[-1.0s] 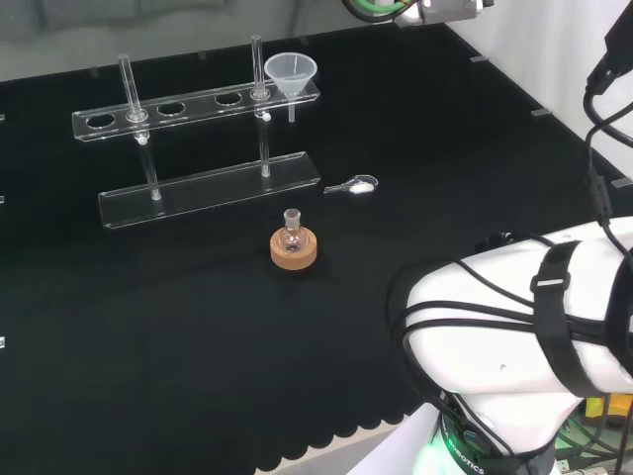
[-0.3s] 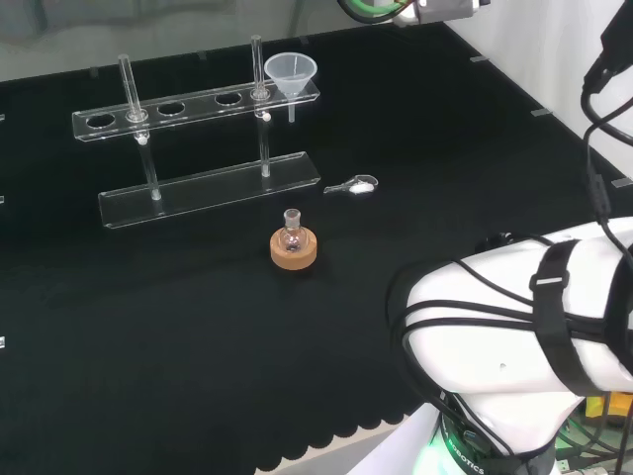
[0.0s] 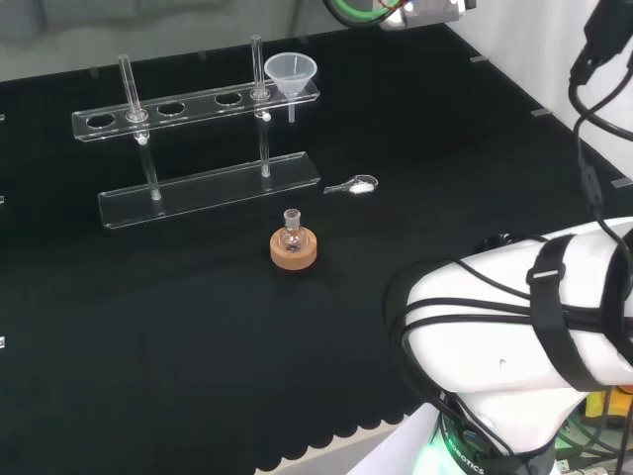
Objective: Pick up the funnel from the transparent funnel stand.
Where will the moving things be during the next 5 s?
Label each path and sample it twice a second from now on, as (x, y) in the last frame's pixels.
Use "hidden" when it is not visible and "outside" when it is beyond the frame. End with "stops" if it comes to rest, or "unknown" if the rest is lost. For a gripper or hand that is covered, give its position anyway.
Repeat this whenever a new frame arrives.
robot's hand: outside outside outside outside (297, 23) (289, 38) (286, 58) (284, 67) (285, 71) (283, 75) (301, 79)

